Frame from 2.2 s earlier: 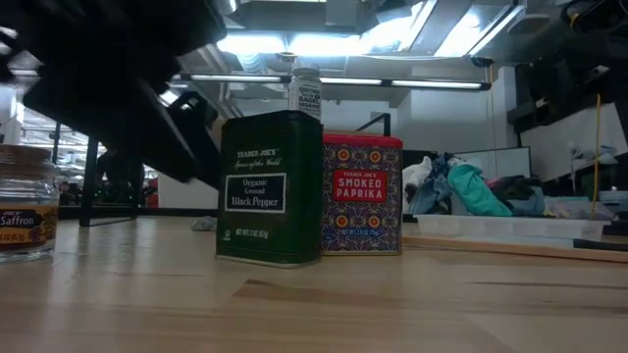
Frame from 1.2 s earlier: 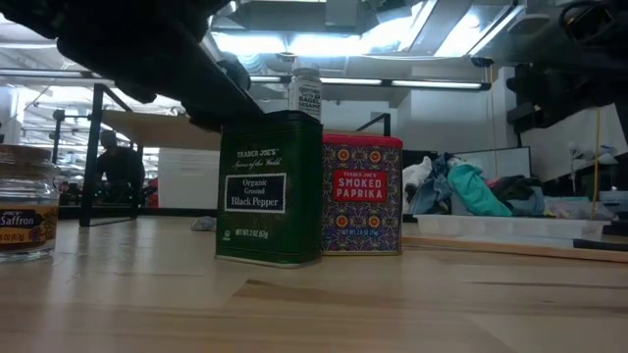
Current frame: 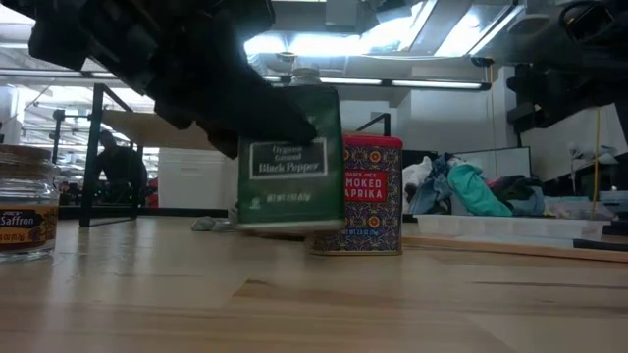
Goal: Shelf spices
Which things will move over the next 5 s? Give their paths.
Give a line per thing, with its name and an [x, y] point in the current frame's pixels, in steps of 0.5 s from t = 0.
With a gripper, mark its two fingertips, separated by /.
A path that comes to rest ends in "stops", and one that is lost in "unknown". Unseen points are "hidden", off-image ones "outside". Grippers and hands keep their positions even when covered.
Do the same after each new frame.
green black pepper tin: [290, 159] [295, 61] [263, 28] [248, 69] [243, 97] [243, 110] stops
robot's left gripper: [311, 151]/[308, 140] [315, 16]/[314, 1] [262, 18]/[265, 13] [250, 72]/[252, 69] [244, 94]/[245, 90] [249, 116]/[250, 112] [254, 110]/[259, 99] [249, 55]/[253, 41] [198, 23]/outside [198, 24]/outside [251, 92]/[249, 61]
robot's right gripper: [538, 62]/[509, 86] [519, 74]/[499, 91] [509, 80]/[495, 96] [509, 80]/[495, 96] [510, 79]/[495, 95] [511, 78]/[496, 94] [511, 79]/[496, 95] [511, 78]/[496, 95] [511, 78]/[496, 95] [511, 78]/[496, 94] [523, 71]/[501, 90]

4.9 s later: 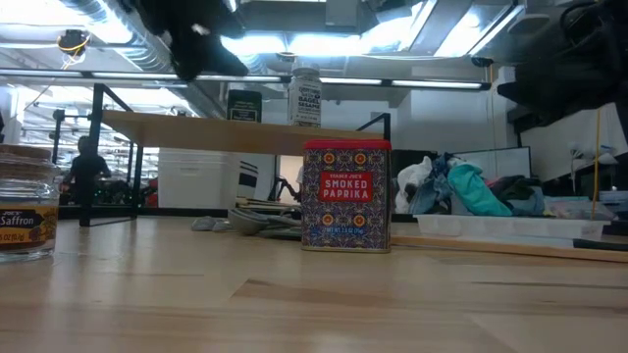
red smoked paprika tin: [346, 195] [346, 195] [350, 195] [358, 195] [366, 195] [379, 195] [391, 196] [386, 164] [359, 84] [285, 50] [261, 78]
robot's left gripper: [244, 72]/[239, 40] [241, 168]/[242, 145] [275, 185]/[274, 176] [313, 188]/[314, 183] [337, 179]/[341, 173] [349, 174]/[352, 167] [382, 228]/[388, 238] [391, 220]/[397, 224] [358, 120]/[360, 113] [282, 67]/[285, 65] [254, 87]/[258, 90]
robot's right gripper: [519, 73]/[499, 92] [525, 78]/[503, 96] [526, 91]/[504, 107] [525, 91]/[504, 107] [519, 105]/[500, 119] [516, 106]/[498, 120] [516, 106]/[498, 120] [517, 109]/[498, 122] [517, 113]/[500, 127] stops

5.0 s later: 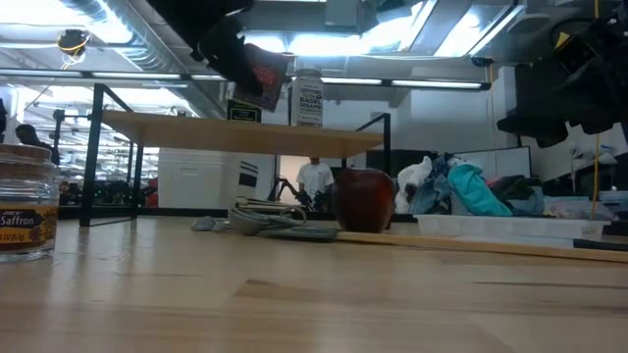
red smoked paprika tin: [261, 78] [260, 85] [261, 89] [262, 96] [258, 97] [252, 93] [250, 92] [250, 92] [248, 93] [248, 95] [250, 99]
robot's left gripper: [254, 87]/[258, 90] [254, 94]/[257, 94] [255, 100]/[258, 97] [256, 116]/[260, 114] [250, 109]/[254, 107] [248, 105]/[253, 102] [247, 106]/[252, 104] [247, 106]/[252, 103] [244, 109]/[250, 106] stops

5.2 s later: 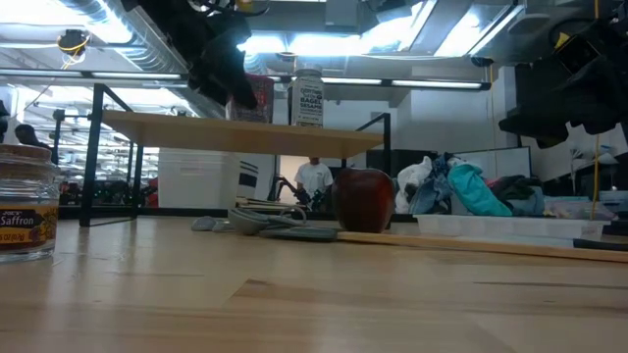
glass saffron jar: [17, 203] [17, 203] [17, 203] [17, 203] [17, 203] [17, 203] [18, 203] [19, 203] [52, 160] [105, 88] [163, 38]
robot's left gripper: [240, 111]/[252, 105] [241, 89]/[253, 79] [205, 58]/[211, 32] [158, 49]/[150, 3] [74, 73]/outside [21, 147]/outside [26, 216]/outside [80, 230]/[54, 233] [113, 209]/[110, 208] [156, 126]/[158, 115] [197, 49]/[200, 34]

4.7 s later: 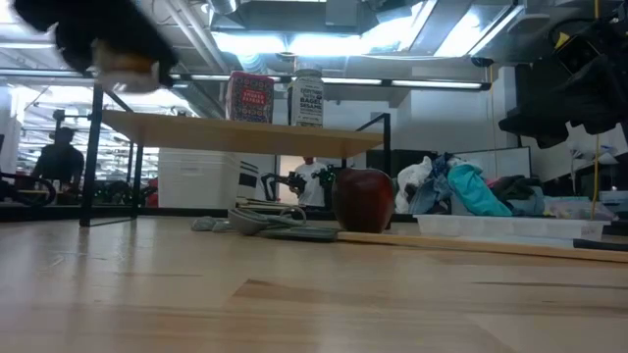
glass saffron jar: [127, 60] [182, 34] [191, 78] [193, 94] [193, 102] [187, 101] stops
robot's left gripper: [176, 81]/[178, 67] [209, 53]/[211, 42] [208, 93]/[211, 87] [208, 110]/[211, 105] [211, 121]/[214, 118] [208, 123]/[213, 118] [206, 81]/[210, 71] [154, 36]/[150, 11] [181, 37]/[166, 7] [175, 53]/[148, 25] [163, 69]/[127, 48]
robot's right gripper: [521, 115]/[502, 129] [521, 115]/[502, 129] [521, 115]/[502, 129] [521, 115]/[502, 129] [521, 115]/[502, 129] [521, 115]/[502, 129] [521, 115]/[502, 129] [521, 115]/[502, 129] [521, 115]/[502, 129] [521, 115]/[502, 129] [522, 100]/[502, 117]

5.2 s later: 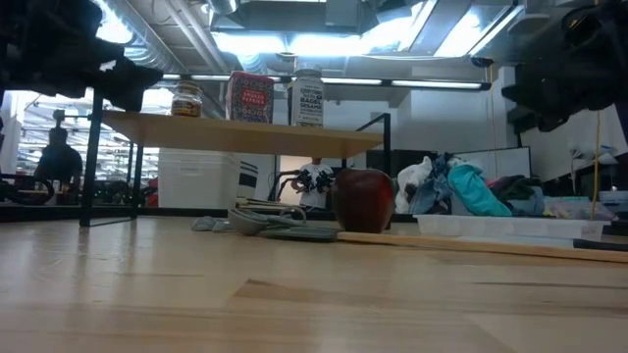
robot's left gripper: [162, 78]/[125, 58] [159, 93]/[122, 80] [168, 112]/[142, 108] [168, 115]/[140, 117] [168, 114]/[140, 116] [162, 108]/[134, 106] [159, 73]/[133, 65] stops
robot's right gripper: [524, 76]/[504, 97] [528, 53]/[507, 78] [522, 58]/[503, 81] [500, 73]/[491, 92] stops

